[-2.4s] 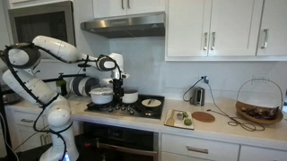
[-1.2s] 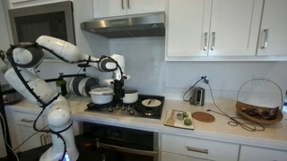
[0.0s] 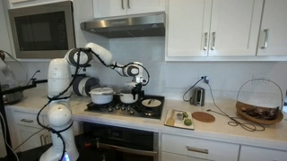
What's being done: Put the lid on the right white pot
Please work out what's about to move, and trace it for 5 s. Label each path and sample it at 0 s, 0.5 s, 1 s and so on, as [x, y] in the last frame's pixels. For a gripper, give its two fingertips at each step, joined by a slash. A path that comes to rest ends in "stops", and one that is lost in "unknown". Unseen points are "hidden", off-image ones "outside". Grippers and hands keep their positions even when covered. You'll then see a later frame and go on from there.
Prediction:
round white pot lid: [152, 103] [152, 103] [152, 103] [152, 103] [152, 103] [152, 103] [151, 103] [149, 102] [148, 102] [148, 100] [149, 96]
gripper: [141, 102]/[135, 100] [146, 101]/[140, 99] [148, 101]/[142, 99] [153, 100]/[146, 99] [155, 102]/[148, 101] [156, 102]/[149, 101] [155, 102]/[152, 101] [154, 102]/[153, 101] [151, 102]/[149, 101] [150, 99]/[148, 99] [153, 96]/[151, 96]

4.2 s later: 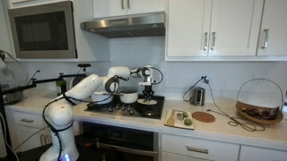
round white pot lid: [147, 102] [148, 98] [149, 95] [150, 92] [145, 90] [141, 87] [135, 87] [132, 88] [130, 89] stops
gripper: [149, 100]/[147, 100] [151, 98]/[149, 98] [153, 95]/[151, 95] [152, 90]/[150, 90] [149, 87]/[147, 87] [143, 86]/[141, 86] [138, 86]/[136, 85] [135, 87]/[133, 87] [132, 89]/[131, 88] stops

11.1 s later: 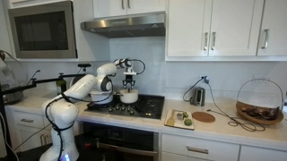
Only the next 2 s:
gripper: [131, 90]/[126, 90] [132, 89]/[125, 88] [133, 84]/[125, 84] [136, 80]/[128, 80] [138, 77]/[131, 75]

